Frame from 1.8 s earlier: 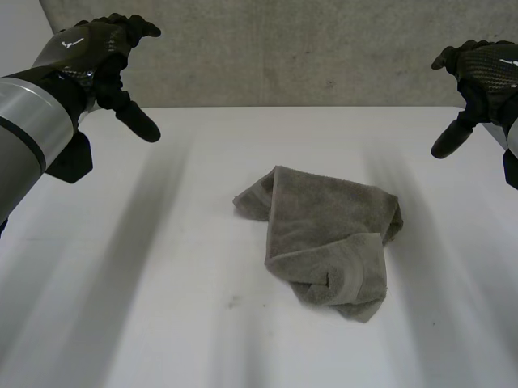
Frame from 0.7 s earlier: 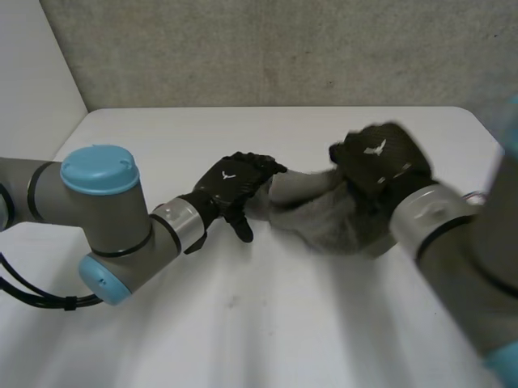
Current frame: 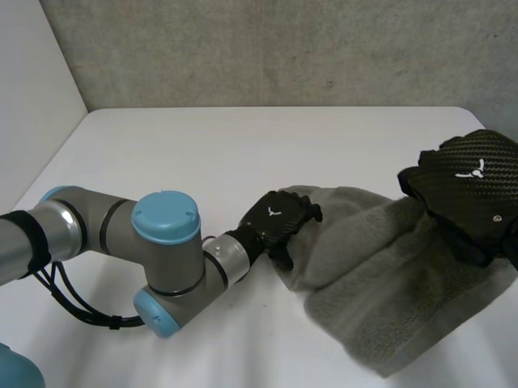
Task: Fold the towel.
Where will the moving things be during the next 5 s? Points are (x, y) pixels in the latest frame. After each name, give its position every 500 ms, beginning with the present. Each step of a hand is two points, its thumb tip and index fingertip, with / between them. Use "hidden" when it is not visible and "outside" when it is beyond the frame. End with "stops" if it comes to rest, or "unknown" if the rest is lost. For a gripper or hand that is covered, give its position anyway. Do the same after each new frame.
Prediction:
gray towel: (393, 268) (397, 257) (402, 245) (405, 239) (405, 242) (405, 243) (406, 245) (398, 236) (388, 225) (341, 217) (293, 209)
left robot hand: (288, 267)/(319, 218) (279, 270)/(312, 222) (271, 274)/(305, 226) (268, 271)/(301, 226) (273, 264)/(302, 226) (273, 264)/(301, 233) (273, 257)/(296, 225) (256, 216)/(273, 193) (235, 168)/(244, 156) (197, 176)/(206, 165) (160, 184)/(167, 174)
right robot hand: (429, 212)/(407, 190) (458, 196)/(439, 177) (486, 181)/(470, 164) (503, 174)/(489, 159) (501, 179)/(487, 165) (498, 182)/(485, 168) (495, 187)/(481, 173) (495, 178)/(481, 164) (496, 166)/(483, 152) (443, 194)/(432, 182) (390, 223)/(381, 213)

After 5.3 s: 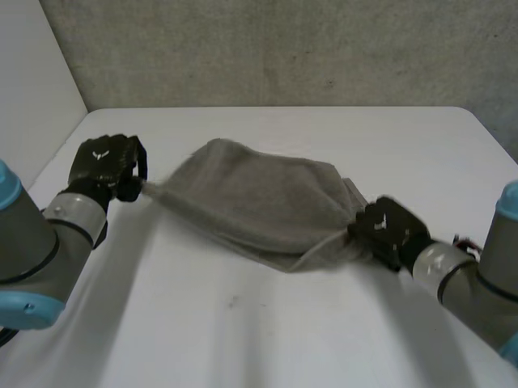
gray towel: (264, 204) (268, 173) (273, 142) (276, 113) (273, 91) (270, 69) (271, 111) (274, 196) (286, 181) (265, 113) (260, 140)
left robot hand: (138, 189)/(143, 179) (119, 141)/(125, 130) (99, 93)/(107, 80) (83, 55)/(91, 41) (76, 56)/(85, 45) (69, 56)/(79, 49) (66, 103)/(75, 95) (66, 181)/(73, 169) (98, 144)/(107, 139) (70, 84)/(79, 77) (66, 116)/(72, 106)
right robot hand: (359, 240)/(350, 231) (380, 168)/(371, 156) (401, 96)/(392, 80) (421, 39)/(411, 20) (432, 43)/(423, 24) (443, 46)/(435, 27) (449, 99)/(438, 82) (451, 187)/(437, 172) (447, 131)/(436, 116) (425, 110)/(413, 92) (424, 153)/(411, 135)

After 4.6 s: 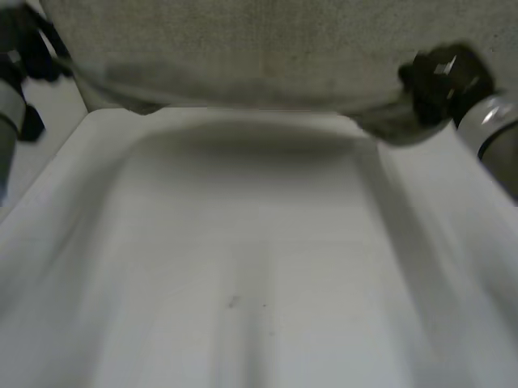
gray towel: (259, 99) (261, 151) (263, 203) (264, 235) (264, 237) (264, 239) (264, 239) (263, 232) (262, 213) (261, 196) (261, 180)
left robot hand: (61, 73)/(70, 64) (67, 127)/(73, 117) (73, 182)/(76, 170) (77, 215)/(79, 202) (78, 217)/(81, 205) (79, 219)/(83, 208) (79, 219)/(83, 208) (68, 201)/(73, 190) (59, 176)/(64, 164) (79, 174)/(83, 163) (98, 173)/(103, 163)
right robot hand: (420, 109)/(407, 91) (425, 164)/(412, 146) (431, 220)/(417, 200) (433, 255)/(418, 231) (431, 261)/(414, 228) (429, 266)/(410, 224) (420, 265)/(405, 237) (426, 230)/(416, 222) (440, 186)/(428, 178) (423, 190)/(413, 181) (407, 193)/(397, 183)

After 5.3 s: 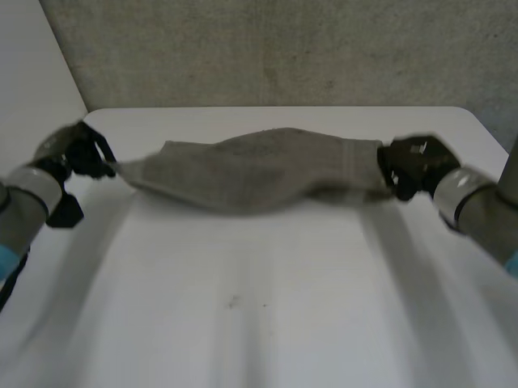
gray towel: (261, 170) (261, 176) (262, 183) (262, 189) (286, 214) (282, 238) (282, 238) (282, 238) (288, 229) (292, 206) (293, 207)
left robot hand: (109, 172)/(114, 162) (105, 185)/(110, 175) (101, 199)/(105, 188) (97, 212)/(101, 200) (87, 223)/(84, 213) (117, 223)/(129, 208) (114, 296)/(144, 232) (116, 306)/(136, 270) (113, 254)/(125, 238) (142, 168)/(150, 155) (161, 171)/(170, 123)
right robot hand: (397, 195)/(388, 185) (399, 206)/(390, 194) (401, 216)/(393, 203) (403, 227)/(395, 212) (501, 226)/(487, 209) (459, 224)/(441, 207) (453, 242)/(436, 224) (454, 248)/(435, 228) (469, 229)/(450, 207) (450, 176)/(438, 155) (450, 168)/(437, 122)

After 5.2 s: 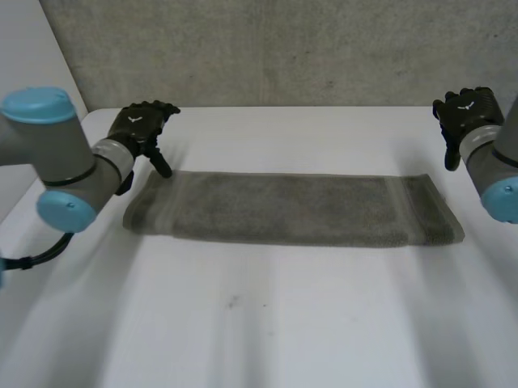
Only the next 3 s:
gray towel: (293, 209) (293, 209) (325, 212) (308, 217) (285, 219) (270, 218) (256, 217)
left robot hand: (168, 174)/(178, 111) (154, 223)/(162, 141) (151, 223)/(158, 140) (151, 223)/(157, 140) (155, 225)/(162, 142) (159, 193)/(162, 103) (160, 160)/(159, 63)
right robot hand: (451, 167)/(437, 109) (436, 244)/(421, 213) (468, 180)/(458, 161) (327, 204)/(315, 187) (311, 253)/(294, 228) (291, 255)/(275, 232) (214, 249)/(199, 233)

